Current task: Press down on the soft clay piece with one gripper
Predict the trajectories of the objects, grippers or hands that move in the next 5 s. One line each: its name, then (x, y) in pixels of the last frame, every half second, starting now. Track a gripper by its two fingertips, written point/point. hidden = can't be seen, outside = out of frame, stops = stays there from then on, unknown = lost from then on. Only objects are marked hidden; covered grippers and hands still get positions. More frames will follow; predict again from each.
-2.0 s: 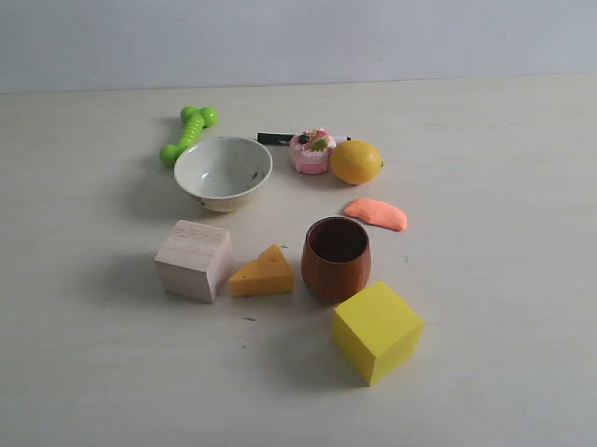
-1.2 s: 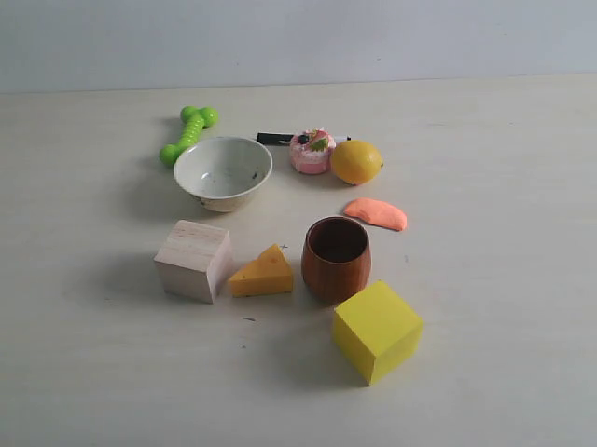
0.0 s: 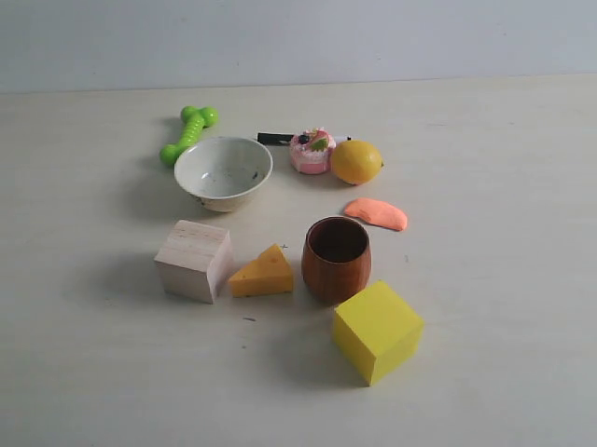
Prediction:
black robot gripper: outside outside (479, 75)/(488, 79) (428, 126)/(437, 130) (390, 122)/(398, 124) (378, 151)/(386, 153) (367, 165)/(374, 167) (375, 183)/(381, 186) (373, 202)/(380, 203) (373, 201)/(380, 203) (372, 209)/(379, 210)

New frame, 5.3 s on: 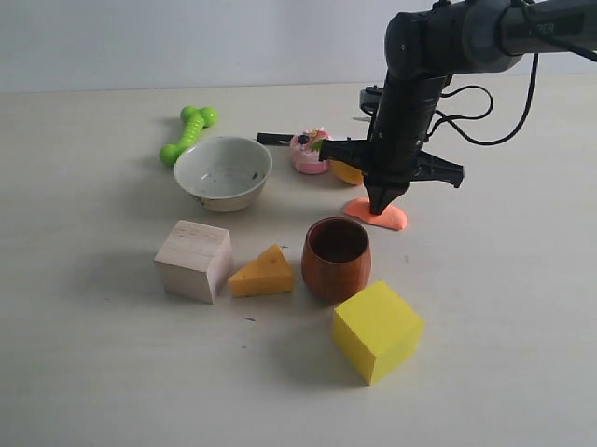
salmon pink clay piece: (376, 213) (376, 213) (376, 213) (376, 213) (375, 213) (371, 213) (355, 209) stops
black robot gripper: (372, 213)/(379, 215) (371, 214)/(378, 216) (371, 216)/(378, 217) (371, 217)/(378, 218) (367, 217)/(378, 219) (360, 216)/(375, 219) (343, 212)/(359, 215) (348, 212)/(357, 214) (348, 197)/(355, 199) (356, 91)/(364, 92) (409, 75)/(418, 77)

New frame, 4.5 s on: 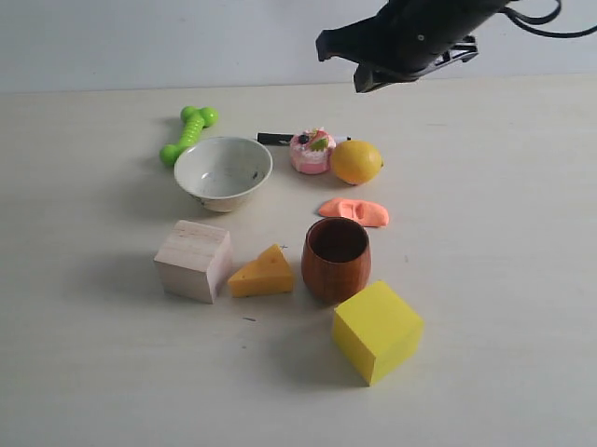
black robot gripper: (356, 91)/(364, 92) (409, 75)/(418, 77) (432, 47)/(442, 49) (451, 24)/(461, 26) outside outside outside outside outside outside outside

